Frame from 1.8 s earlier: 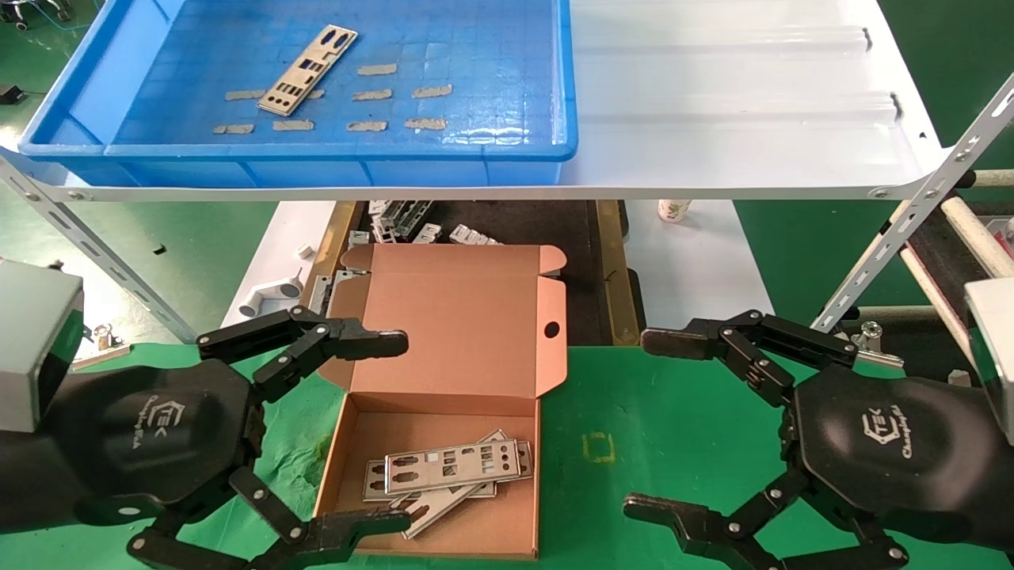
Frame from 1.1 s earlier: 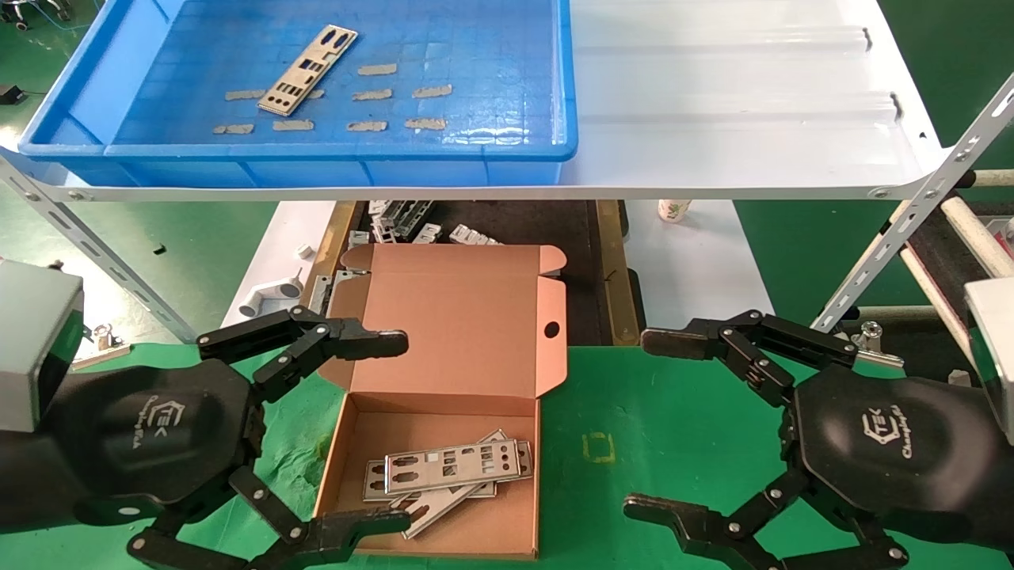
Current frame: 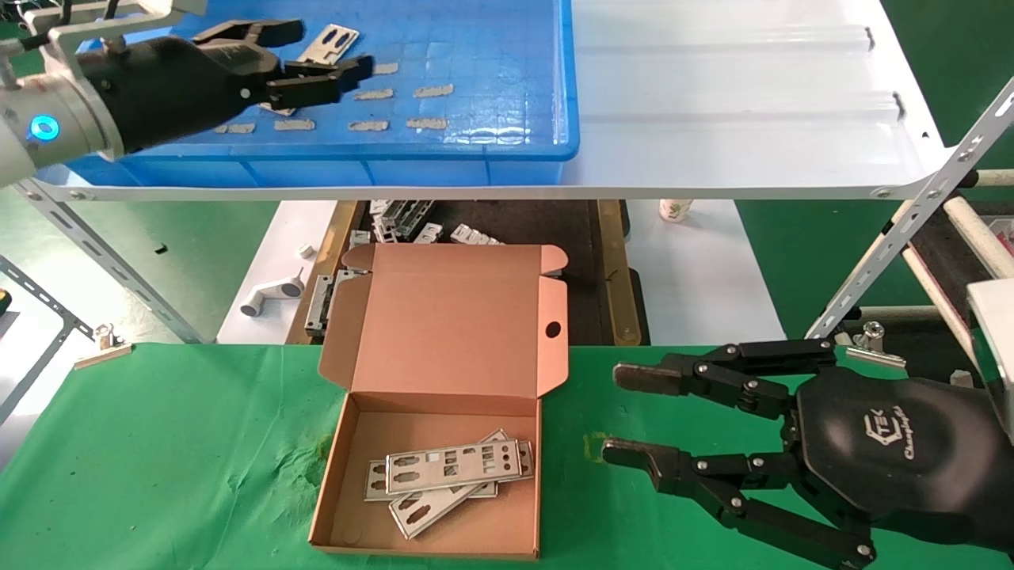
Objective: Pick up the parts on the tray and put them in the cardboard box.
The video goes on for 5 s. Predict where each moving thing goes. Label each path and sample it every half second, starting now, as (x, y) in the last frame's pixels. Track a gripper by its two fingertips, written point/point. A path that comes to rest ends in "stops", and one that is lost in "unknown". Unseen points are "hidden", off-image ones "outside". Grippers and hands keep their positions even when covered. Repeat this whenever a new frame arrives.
silver metal I/O shield plate: (309, 70) (309, 70) (309, 70) (309, 70) (313, 67) (333, 51) (353, 36) (390, 118) (415, 298) (439, 415) (456, 445)
left gripper: (303, 30)/(372, 67) (290, 40)/(358, 74) (274, 43)/(345, 74) (285, 49)/(339, 70) (297, 50)/(338, 64) (319, 31)/(355, 50) (340, 12)/(372, 37) (388, 90)/(404, 133) (426, 271)/(429, 322) (450, 391)/(450, 435) (466, 422)/(467, 463)
right gripper: (616, 375)/(604, 451) (608, 399)/(605, 420) stops

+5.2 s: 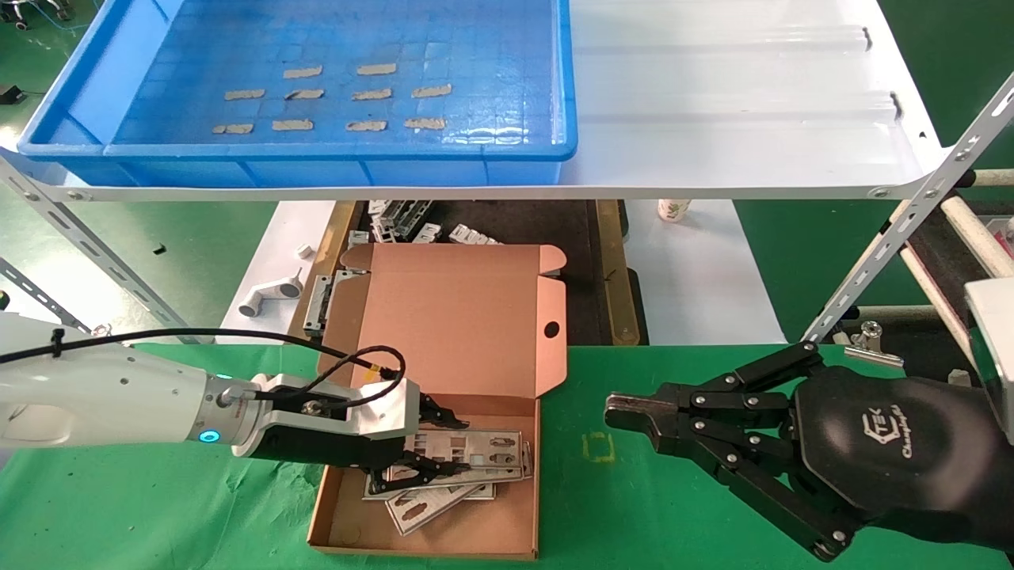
left gripper: (469, 426)/(471, 467) (467, 420)/(469, 483) (463, 396)/(458, 494) (464, 369)/(471, 478) (450, 351)/(462, 474) (428, 344)/(437, 494) (402, 345)/(402, 532) (404, 344)/(406, 524) stops
right gripper: (608, 404)/(607, 415) (608, 404)/(607, 415) (608, 402)/(607, 416) (610, 383)/(602, 439) (627, 357)/(612, 477) (637, 344)/(620, 497) (643, 340)/(626, 505) stops

